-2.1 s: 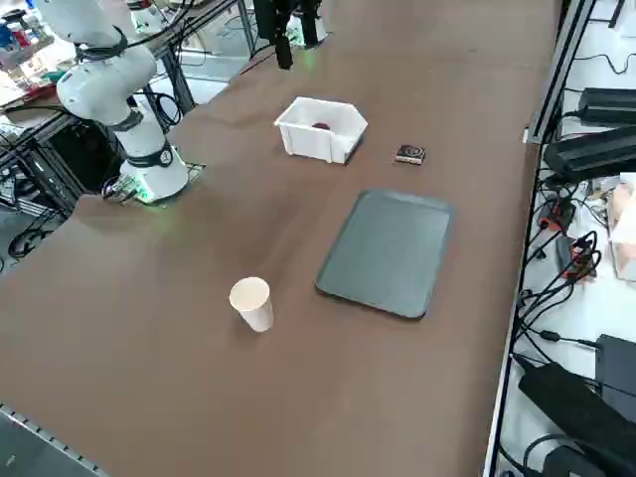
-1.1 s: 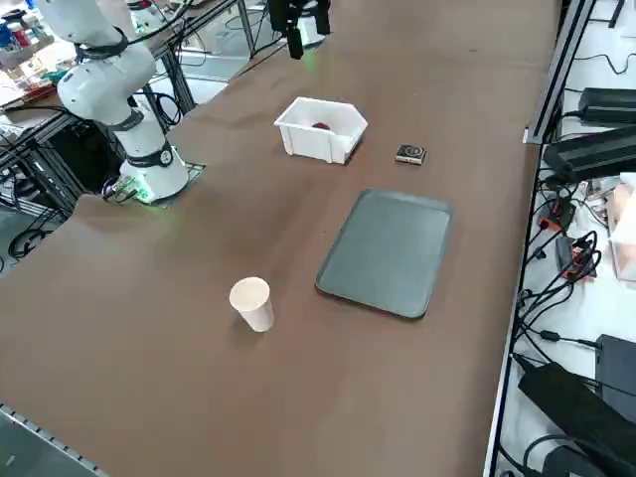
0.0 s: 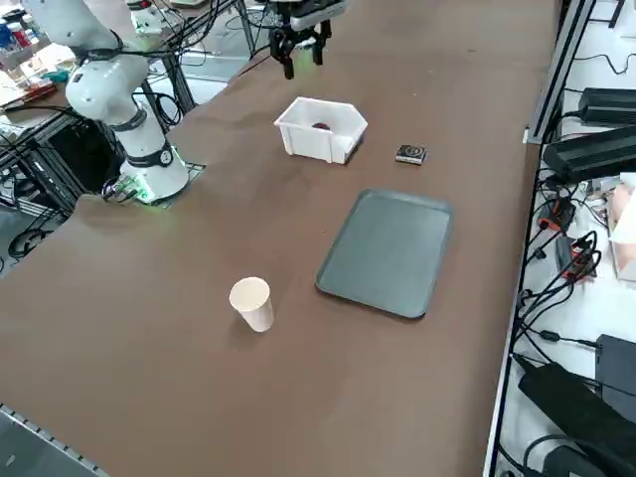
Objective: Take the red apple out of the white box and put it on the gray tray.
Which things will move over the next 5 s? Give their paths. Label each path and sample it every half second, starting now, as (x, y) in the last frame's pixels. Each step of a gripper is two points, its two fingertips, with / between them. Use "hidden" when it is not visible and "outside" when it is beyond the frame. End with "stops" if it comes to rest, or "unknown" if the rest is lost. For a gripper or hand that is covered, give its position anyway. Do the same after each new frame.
gripper: (290, 78)/(320, 65) (280, 86)/(308, 72) (281, 94)/(307, 81) (281, 99)/(307, 85) (280, 102)/(305, 88) (280, 104)/(305, 90) (278, 107)/(303, 94) (280, 111)/(306, 99) (282, 117)/(309, 106) (293, 117)/(322, 109) (305, 115)/(333, 108)

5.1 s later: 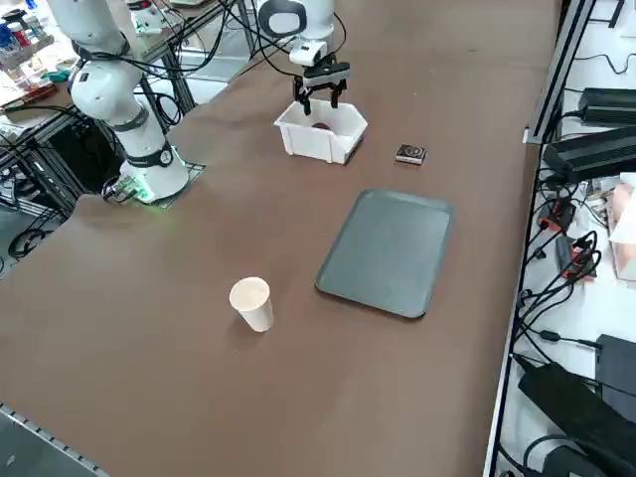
red apple: (321, 133) (321, 133) (321, 133) (321, 133) (321, 133) (321, 133) (323, 135) (327, 138) (332, 141) (335, 170) (351, 210)
gripper: (307, 114)/(335, 108) (305, 119)/(333, 115) (305, 125)/(332, 123) (306, 131)/(333, 129) (304, 134)/(331, 132) (306, 135)/(330, 134) (314, 124)/(339, 123) (323, 90)/(350, 90) (324, 107)/(355, 107) (316, 169)/(347, 164) (331, 218)/(350, 202)

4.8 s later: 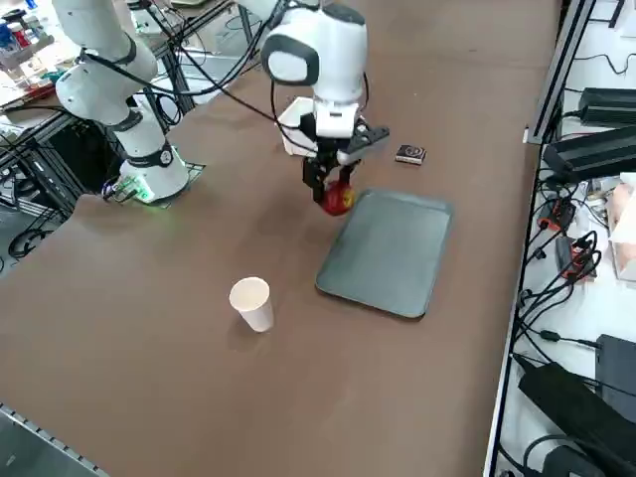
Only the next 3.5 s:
red apple: (336, 198) (366, 223) (366, 228) stops
gripper: (318, 198)/(343, 186) (351, 229)/(365, 211) (358, 242)/(370, 221) (363, 230)/(377, 206) (355, 168)/(373, 143) (337, 109)/(358, 84) (308, 62)/(329, 40) (293, 64)/(314, 43)

